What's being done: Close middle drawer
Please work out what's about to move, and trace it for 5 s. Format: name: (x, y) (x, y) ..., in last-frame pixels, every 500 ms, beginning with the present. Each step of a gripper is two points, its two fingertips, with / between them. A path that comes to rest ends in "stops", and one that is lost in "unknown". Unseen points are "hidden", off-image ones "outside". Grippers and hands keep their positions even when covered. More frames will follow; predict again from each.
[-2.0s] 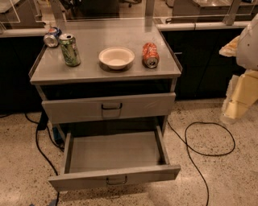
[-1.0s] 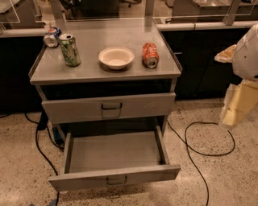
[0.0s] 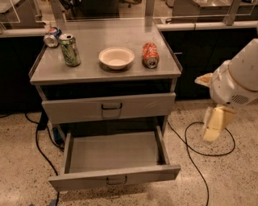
robot gripper: (195, 81)/(207, 142) (184, 93)/(196, 151) (177, 102)/(189, 157) (173, 107)/(185, 160) (173, 108)/(184, 161) (166, 114)/(178, 165) (159, 120)/(171, 168) (151, 127)/(163, 174) (147, 135)/(157, 182) (144, 141)/(152, 188) (143, 142)/(151, 190)

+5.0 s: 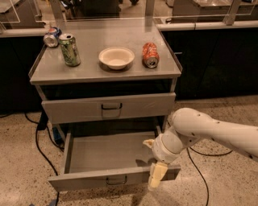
robot gripper: (143, 142)/(151, 190) (139, 149)/(147, 195) (135, 154)/(143, 200) (132, 159)/(140, 204) (129, 163)/(138, 204) (135, 164)/(142, 204) (137, 165)/(144, 204) (138, 166)/(145, 204) (142, 171)/(150, 204) (146, 175)/(154, 204) (147, 178)/(156, 204)

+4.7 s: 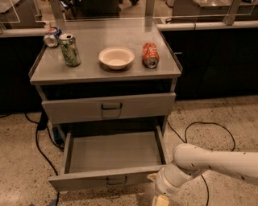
robot gripper: (147, 177)/(155, 204) (147, 178)/(156, 204) (147, 179)/(156, 204) (145, 180)/(154, 204) (143, 181)/(152, 204) (141, 185)/(148, 204) (140, 194)/(143, 204) (139, 202)/(140, 204) (139, 203)/(140, 204) (139, 202)/(140, 204) (139, 199)/(140, 202)

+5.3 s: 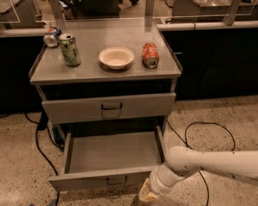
grey drawer with black handle: (114, 155) (114, 155) (114, 155) (114, 155) (114, 155) (114, 151) (114, 151) (113, 147) (113, 145) (113, 144) (113, 142)
robot gripper: (139, 197)/(141, 200) (139, 197)/(140, 200) (138, 193)/(140, 196) (138, 188)/(140, 191) (138, 182)/(139, 185) (136, 174)/(137, 177) (136, 174)/(137, 177) (136, 171)/(137, 174) (135, 170)/(137, 173) (135, 168)/(137, 171) (135, 164)/(136, 167)

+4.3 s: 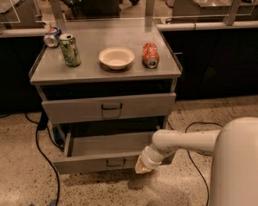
grey drawer with black handle: (113, 145) (113, 143) (113, 141) (113, 139) (112, 138) (112, 136) (112, 136) (112, 134) (112, 131) stops
robot gripper: (135, 170)/(137, 173) (135, 165)/(137, 168) (135, 161)/(136, 164) (135, 157)/(136, 160) (135, 153)/(136, 156) (135, 150)/(137, 152) (136, 149)/(138, 152) (134, 147)/(136, 150) (133, 144)/(134, 147) stops

